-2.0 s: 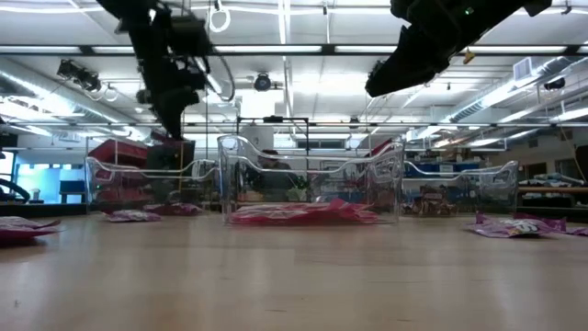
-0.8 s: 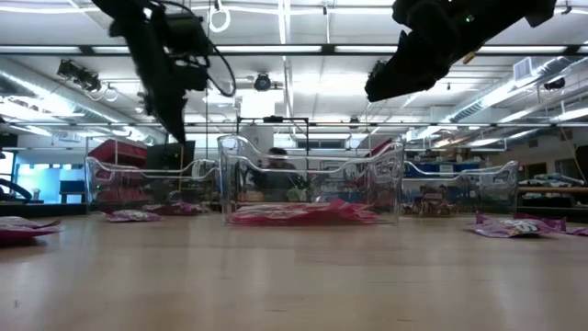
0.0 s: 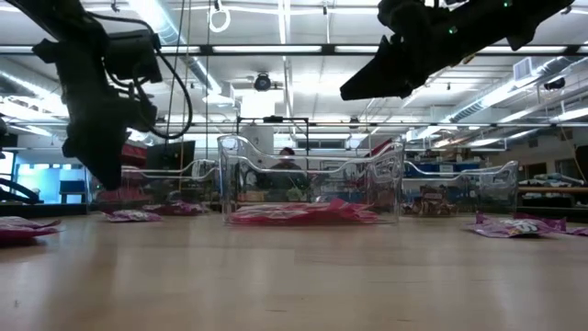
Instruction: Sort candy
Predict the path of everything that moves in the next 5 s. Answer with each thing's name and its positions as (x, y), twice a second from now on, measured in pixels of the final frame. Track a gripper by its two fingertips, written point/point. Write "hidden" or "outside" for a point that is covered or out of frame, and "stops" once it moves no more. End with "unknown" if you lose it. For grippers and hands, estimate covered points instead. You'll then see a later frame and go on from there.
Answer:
purple candy packet: (131, 216) (131, 216) (154, 208) (188, 149) (199, 155) (190, 196) (188, 204) stops
purple candy packet: (18, 223) (18, 223) (18, 223) (18, 223) (18, 223) (18, 223) (18, 223) (18, 223) (18, 225) (44, 195) (125, 152)
robot's left gripper: (112, 189)/(115, 186) (104, 212)/(115, 213) (132, 202)/(133, 202) (177, 131)/(177, 131) (185, 151)/(187, 151) (186, 139)/(189, 138) (122, 130)/(122, 130) (54, 177)/(50, 174) (33, 229)/(19, 236) (75, 200)/(75, 200) (183, 135)/(183, 135)

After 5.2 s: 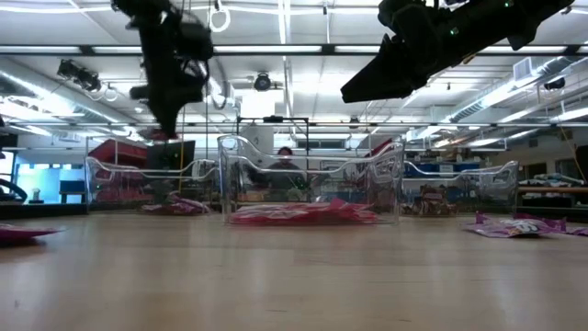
purple candy packet: (157, 134) (154, 180) (161, 203) stops
purple candy packet: (17, 234) (17, 234) (17, 234) (17, 234) (17, 234) (17, 234) (18, 237) (23, 236) (85, 198) (175, 144) (172, 162)
robot's left gripper: (171, 136)/(171, 136) (154, 172)/(157, 173) (183, 142)/(185, 142) (132, 129)/(132, 128) (27, 161)/(25, 160) outside (64, 211)/(36, 205) (46, 246)/(10, 246) (105, 195)/(105, 195) (187, 144)/(187, 144) (174, 175)/(175, 175)

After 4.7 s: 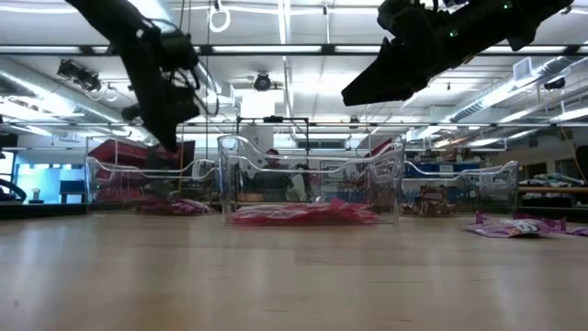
purple candy packet: (167, 152) (176, 169) (184, 187) (191, 200) stops
purple candy packet: (514, 225) (514, 225) (514, 225) (514, 225) (510, 225) (480, 192) (422, 120) (351, 28) (348, 5) (345, 12) (338, 14)
robot's left gripper: (174, 150)/(174, 150) (181, 173)/(184, 173) (196, 144)/(199, 144) (226, 55)/(226, 55) (226, 33)/(226, 33) (237, 55)/(237, 55) (278, 59)/(276, 47) (303, 35)/(300, 11) (324, 23)/outside (324, 23)/outside (321, 4)/(321, 0)
robot's right gripper: (343, 95)/(346, 101) (344, 97)/(347, 103) (350, 95)/(352, 103) (470, 153)/(468, 164) (526, 223)/(537, 222) (514, 209)/(515, 209) (403, 66)/(403, 66) (358, 0)/(358, 0) (351, 2)/(351, 2) stops

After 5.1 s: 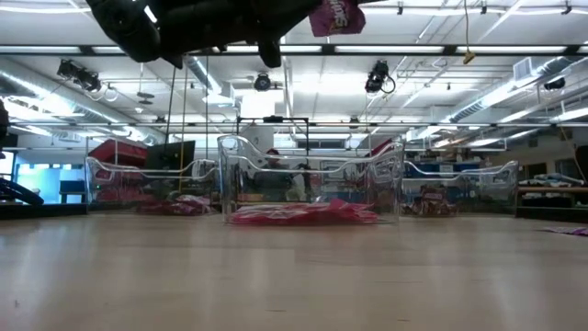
purple candy packet: (336, 14) (268, 66) (200, 118) (150, 165) (147, 200) stops
purple candy packet: (577, 232) (577, 232) (577, 232) (577, 232) (577, 232) (577, 232) (577, 232) (573, 231) (570, 229) (568, 228) (560, 224)
robot's left gripper: (320, 1)/(320, 0) (303, 12)/(303, 12) (204, 105)/(204, 105) (156, 154)/(157, 154) (158, 150)/(164, 157) (229, 101)/(229, 101) (232, 98)/(232, 98) (231, 98)/(231, 98) (240, 84)/(240, 83) stops
robot's right gripper: (353, 0)/(353, 1) (356, 7)/(366, 7) (364, 45)/(379, 44) (360, 52)/(374, 51) (358, 54)/(370, 56) (473, 113)/(466, 122) outside outside outside outside (584, 231)/(584, 230)

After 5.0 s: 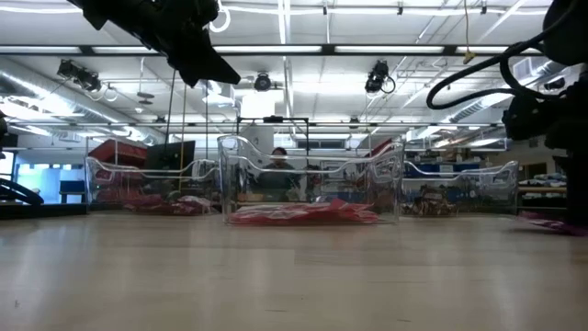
purple candy packet: (560, 224) (483, 200) (447, 146) (416, 104) (400, 87) (365, 91) (286, 113) (206, 134) (162, 162) (142, 194) (134, 207)
robot's left gripper: (238, 81)/(238, 81) (249, 86)/(249, 86) (288, 61)/(287, 60) (332, 75)/(330, 64) (361, 70)/(359, 56) (372, 70)/(370, 63) (343, 78)/(343, 78) (213, 103)/(213, 103) (156, 139)/(157, 140) (158, 139)/(162, 146) (230, 100)/(230, 100)
robot's right gripper: (584, 231)/(584, 230) (506, 171)/(506, 171) (441, 102)/(441, 102) (403, 54)/(403, 54) (392, 38)/(392, 38) (390, 31)/(390, 31) (386, 26)/(388, 27) (380, 33)/(385, 35) (374, 44)/(380, 45) (371, 47)/(377, 49) (360, 102)/(360, 102)

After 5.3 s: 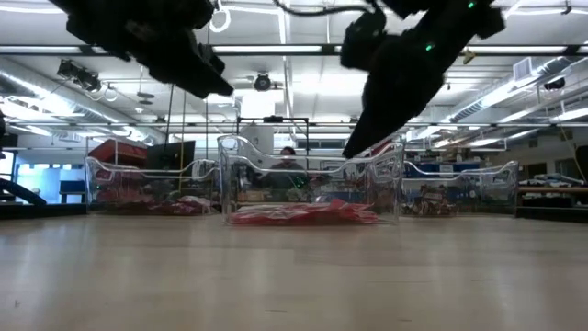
purple candy packet: (180, 208) (180, 208) (180, 208) (180, 208) (180, 208) (192, 208) (206, 208) (210, 208) (213, 208) (222, 207) (227, 207)
purple candy packet: (188, 204) (188, 204) (188, 204) (188, 204) (188, 204) (200, 205) (214, 205) (218, 205) (221, 205) (231, 204) (236, 204)
purple candy packet: (161, 205) (161, 205) (161, 205) (161, 205) (161, 205) (173, 206) (188, 206) (192, 206) (194, 206) (205, 205) (210, 205)
purple candy packet: (193, 201) (193, 201) (193, 201) (193, 201) (193, 201) (205, 202) (220, 202) (224, 202) (226, 202) (236, 202) (241, 202)
purple candy packet: (149, 203) (149, 203) (149, 203) (149, 203) (149, 203) (161, 204) (176, 204) (180, 204) (182, 204) (193, 202) (199, 202)
purple candy packet: (134, 207) (134, 207) (134, 207) (134, 207) (134, 207) (147, 207) (162, 207) (167, 207) (170, 207) (180, 205) (186, 204)
clear bin with red packets: (311, 181) (308, 185) (310, 188) (314, 189) (315, 189) (315, 189) (315, 189) (315, 189) (316, 189) (323, 189) (328, 189)
clear bin with purple packets: (154, 187) (154, 187) (154, 187) (154, 187) (154, 187) (167, 187) (181, 187) (185, 187) (188, 186) (199, 184) (204, 184)
robot's left gripper: (232, 89)/(232, 89) (243, 164)/(243, 165) (244, 176)/(244, 176) (248, 140)/(248, 140) (206, 153)/(206, 153) (229, 172)/(229, 172) (249, 165)/(249, 165) (194, 153)/(194, 153) (162, 183)/(162, 183) (179, 174)/(179, 174) (180, 168)/(180, 168)
robot's right gripper: (351, 151)/(351, 151) (326, 183)/(326, 183) (323, 187)/(323, 187) (326, 189)/(326, 189) (320, 158)/(320, 158) (324, 140)/(324, 140) stops

